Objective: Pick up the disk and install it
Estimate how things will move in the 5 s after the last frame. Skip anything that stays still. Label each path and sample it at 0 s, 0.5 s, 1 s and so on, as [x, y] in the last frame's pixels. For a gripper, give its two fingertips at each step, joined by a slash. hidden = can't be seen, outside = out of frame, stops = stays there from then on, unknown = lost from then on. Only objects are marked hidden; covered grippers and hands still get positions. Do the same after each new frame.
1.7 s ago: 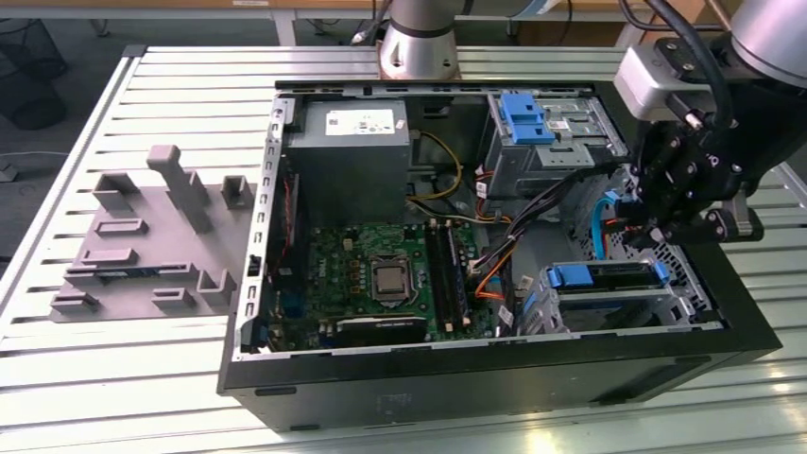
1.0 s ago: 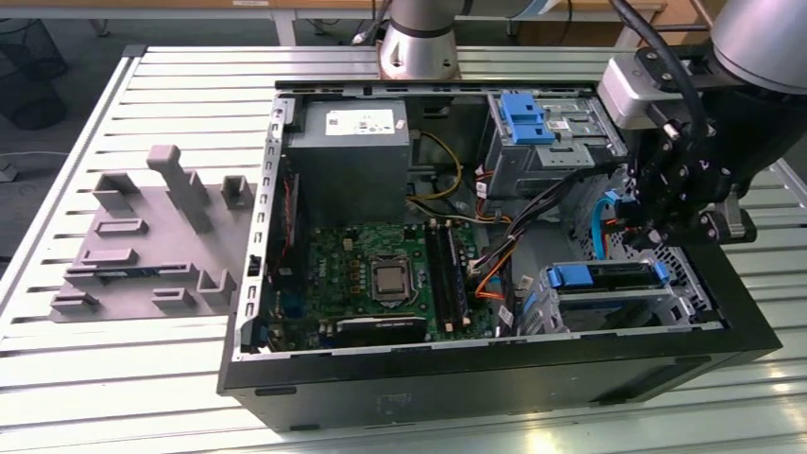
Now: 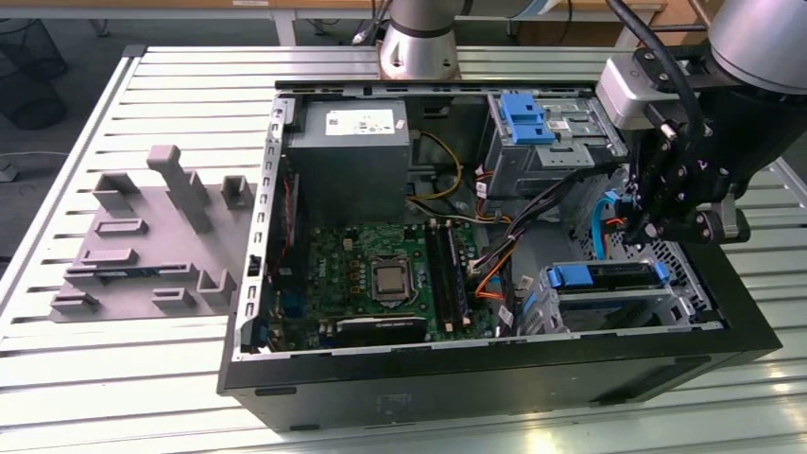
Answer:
gripper: [635, 232]/[639, 239] [636, 232]/[639, 238] [636, 232]/[639, 238] [636, 232]/[639, 238] [636, 232]/[639, 239] [637, 234]/[639, 240] [636, 239]/[638, 246] [631, 241]/[634, 248] [633, 248]/[635, 254] [636, 252]/[639, 259] [635, 255]/[638, 261]

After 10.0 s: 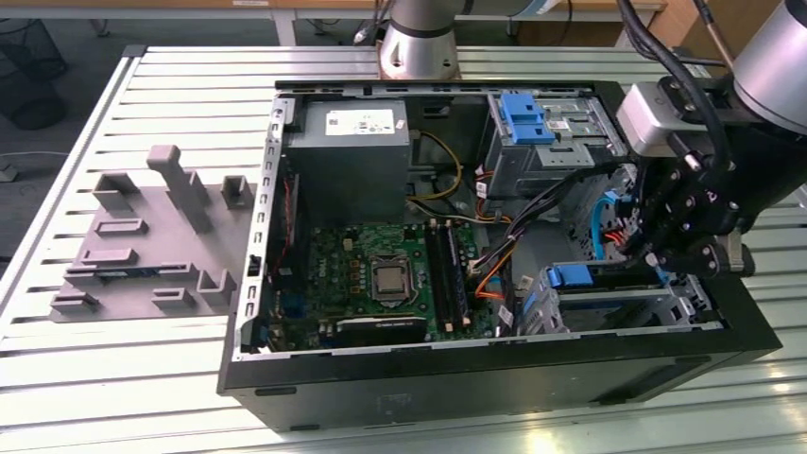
gripper: [632, 254]/[637, 268] [635, 251]/[640, 263] [638, 257]/[638, 257] [638, 256]/[638, 257] [638, 256]/[639, 257] [638, 256]/[639, 257] [633, 256]/[633, 257] [631, 257]/[631, 257] [633, 253]/[633, 254] [638, 245]/[638, 246] [632, 245]/[632, 245]

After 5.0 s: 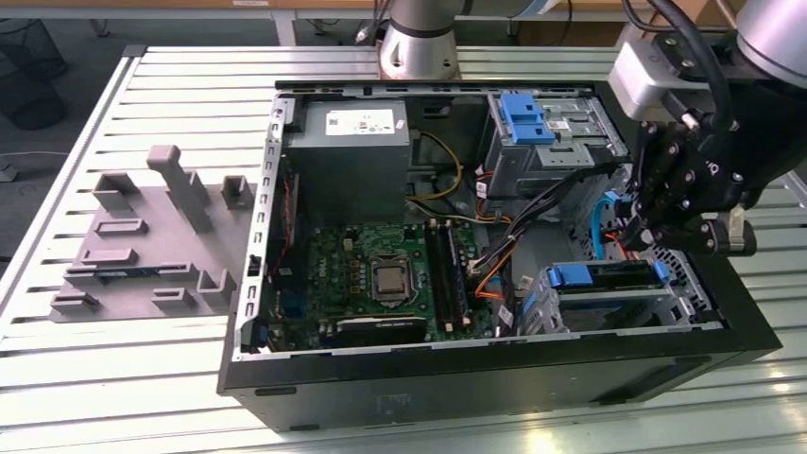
gripper: [632, 245]/[632, 245] [638, 235]/[638, 236] [641, 223]/[641, 224] [634, 214]/[635, 214] [630, 208]/[631, 209] [630, 207]/[631, 208] [634, 203]/[634, 203] stops

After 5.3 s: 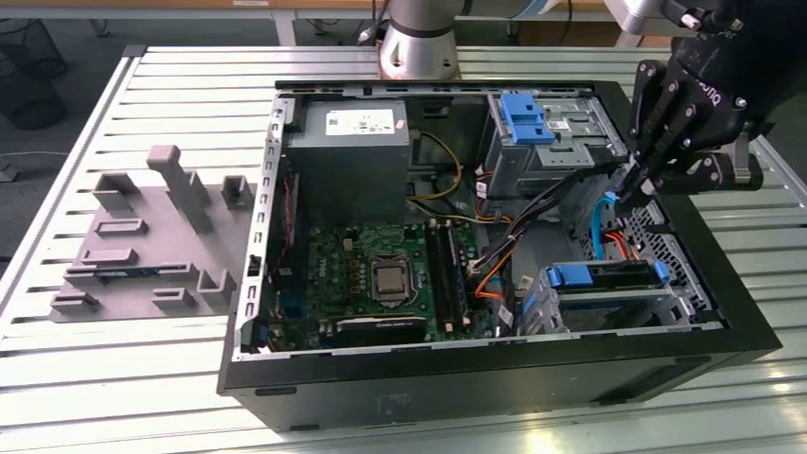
gripper: [630, 196]/[633, 202] [626, 199]/[629, 206] [624, 199]/[627, 205] [621, 196]/[626, 208] [620, 189]/[629, 208] [618, 188]/[626, 207] [613, 191]/[622, 209] [615, 199]/[621, 211] stops

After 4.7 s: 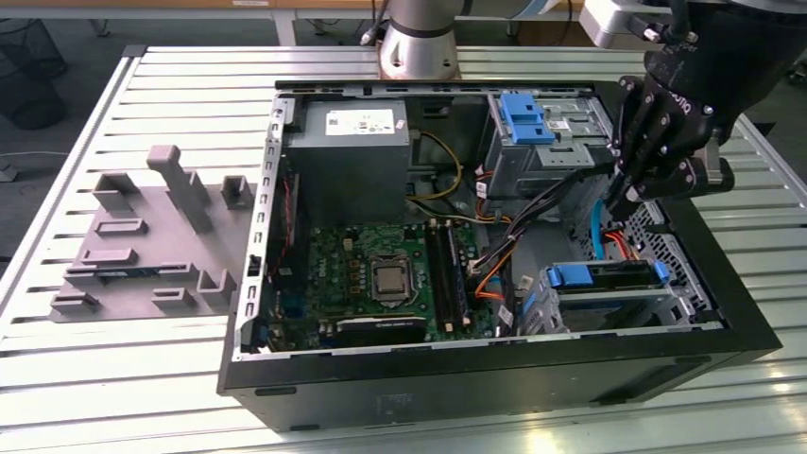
gripper: [617, 205]/[619, 210] [617, 205]/[619, 210] [618, 211]/[620, 216] [617, 215]/[619, 220] [617, 220]/[620, 225] [614, 219]/[617, 224] [612, 230]/[614, 235] stops

